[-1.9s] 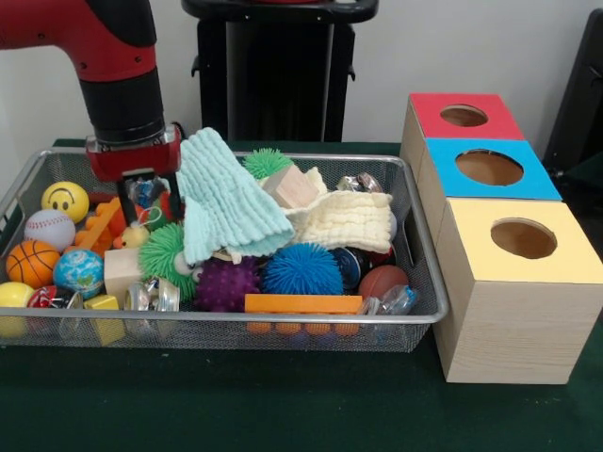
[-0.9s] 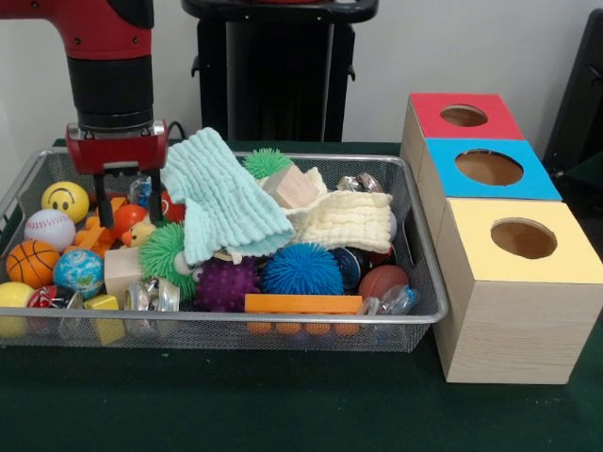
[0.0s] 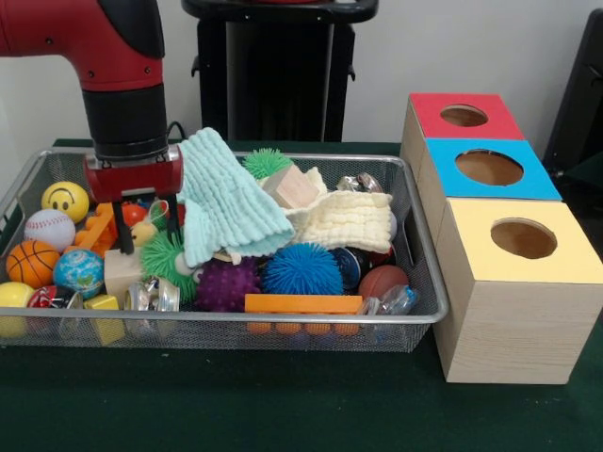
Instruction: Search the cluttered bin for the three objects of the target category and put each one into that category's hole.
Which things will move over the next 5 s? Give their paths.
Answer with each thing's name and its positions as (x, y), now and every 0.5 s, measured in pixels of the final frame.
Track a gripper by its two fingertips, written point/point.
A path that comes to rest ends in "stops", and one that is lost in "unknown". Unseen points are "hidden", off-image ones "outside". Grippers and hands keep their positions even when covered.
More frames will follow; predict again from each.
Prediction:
yellow plush duck: (141, 238) (140, 238) (139, 237) (141, 237) (141, 238) (141, 238) (141, 239) (139, 239) (132, 238) (126, 237) (126, 236)
gripper: (166, 249)/(131, 255) (163, 250)/(129, 256) (161, 244)/(127, 250) (163, 241)/(129, 247) (165, 243)/(132, 249) (165, 245)/(132, 251) (161, 249)/(127, 254) (157, 251)/(123, 256) (145, 247)/(112, 251) (139, 243)/(106, 246) (143, 241)/(110, 244)

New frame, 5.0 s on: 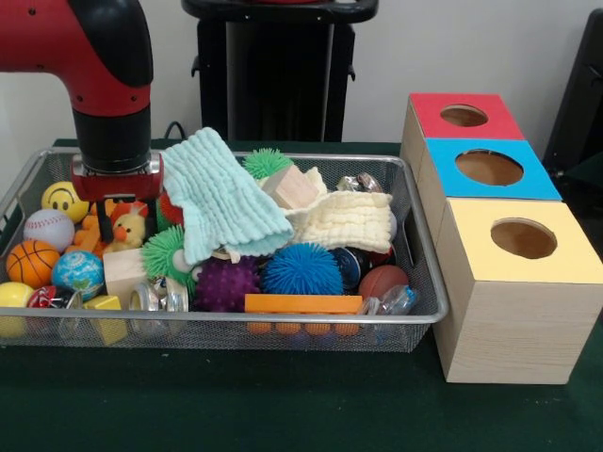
yellow plush duck: (126, 236) (126, 235) (126, 234) (123, 224) (123, 145) (190, 82) (269, 63) (321, 53) (360, 37) (393, 24) (415, 30)
gripper: (143, 241)/(110, 244) (140, 241)/(113, 243) (132, 242)/(124, 242) (129, 227)/(121, 227) (130, 130)/(121, 129) (207, 72)/(199, 71) (285, 58)/(277, 58) (330, 50)/(323, 49) (362, 34)/(356, 33) (398, 21)/(392, 19) (417, 26)/(411, 25)

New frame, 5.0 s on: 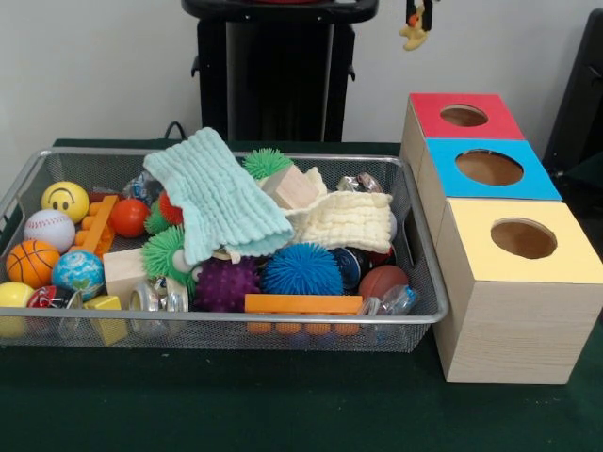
yellow plush duck: (415, 30) (418, 39) (425, 51) (442, 65) (456, 67) (463, 74) (477, 91) (483, 96) (480, 75) (487, 47) (529, 36)
gripper: (416, 26)/(411, 24) (419, 34)/(414, 32) (427, 51)/(422, 49) (444, 63)/(438, 61) (459, 62)/(454, 61) (466, 74)/(460, 73) (478, 92)/(472, 92) (483, 102)/(477, 102) (480, 73)/(473, 73) (485, 40)/(478, 40) (532, 31)/(525, 31)

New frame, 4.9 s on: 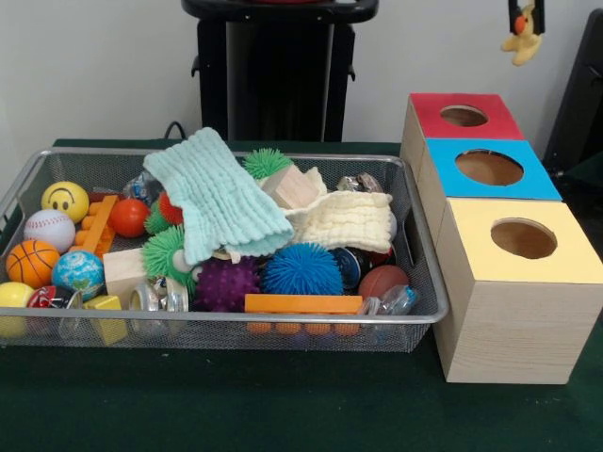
yellow plush duck: (523, 38) (546, 33) (542, 40) (484, 47) (442, 50) (438, 80) (446, 101) (445, 99) (456, 89) (464, 91) (464, 108)
gripper: (504, 37)/(496, 37) (547, 27)/(539, 27) (553, 25)/(545, 26) (513, 43)/(504, 43) (459, 44)/(451, 44) (439, 58)/(431, 57) (448, 98)/(441, 97) (450, 101)/(443, 101) (452, 87)/(445, 87) (467, 85)/(460, 84) (466, 96)/(459, 96)

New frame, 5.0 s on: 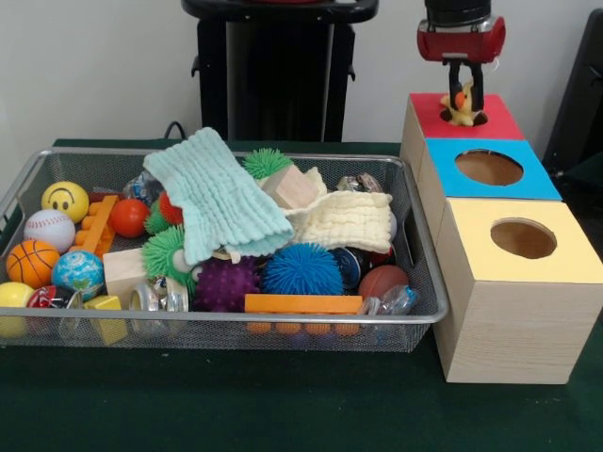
yellow plush duck: (464, 108) (458, 124) (459, 130) (460, 135) hidden hidden hidden hidden hidden (465, 122) (465, 114)
gripper: (465, 105)/(458, 104) (459, 126)/(452, 126) (458, 135)/(452, 135) (461, 144)/(454, 144) (462, 149)/(455, 148) (472, 151)/(452, 151) (472, 151)/(452, 151) (472, 151)/(452, 151) (463, 149)/(458, 149) (464, 130)/(459, 130) (466, 109)/(461, 109)

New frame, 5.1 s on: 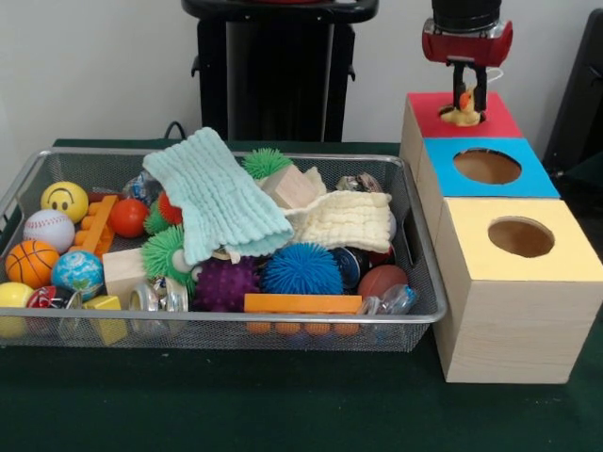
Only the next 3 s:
gripper: (467, 109)/(461, 108) (469, 115)/(450, 113) (482, 118)/(452, 115) (484, 114)/(453, 112) (483, 76)/(451, 72) (455, 72)/(420, 67) (409, 98)/(375, 93)

